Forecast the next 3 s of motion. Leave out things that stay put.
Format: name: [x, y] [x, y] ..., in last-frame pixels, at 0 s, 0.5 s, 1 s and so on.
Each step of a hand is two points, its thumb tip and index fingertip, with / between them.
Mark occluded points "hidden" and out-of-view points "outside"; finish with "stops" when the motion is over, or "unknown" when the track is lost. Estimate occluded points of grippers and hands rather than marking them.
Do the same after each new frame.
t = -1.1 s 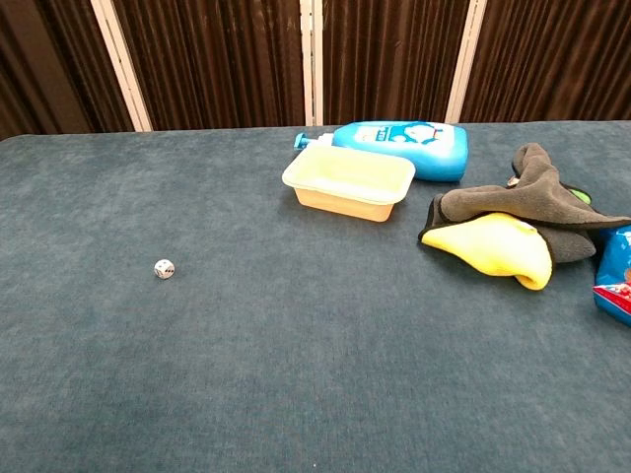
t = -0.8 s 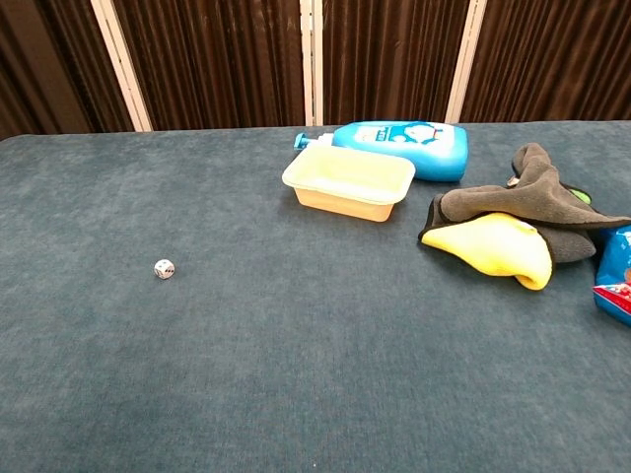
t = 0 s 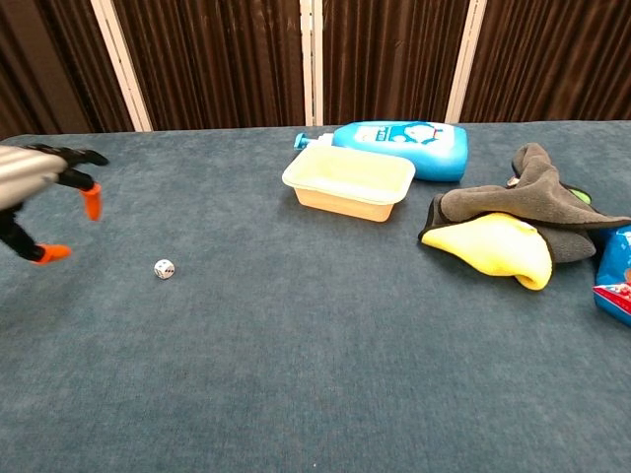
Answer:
white die: [165, 269] [165, 269] [161, 273] [175, 240] [206, 244] [208, 272] [188, 294]
robot hand: [68, 251]/[95, 217] [148, 279]/[169, 253] [155, 283]/[168, 265] [169, 249]/[182, 233] [185, 228]/[214, 179] outside outside

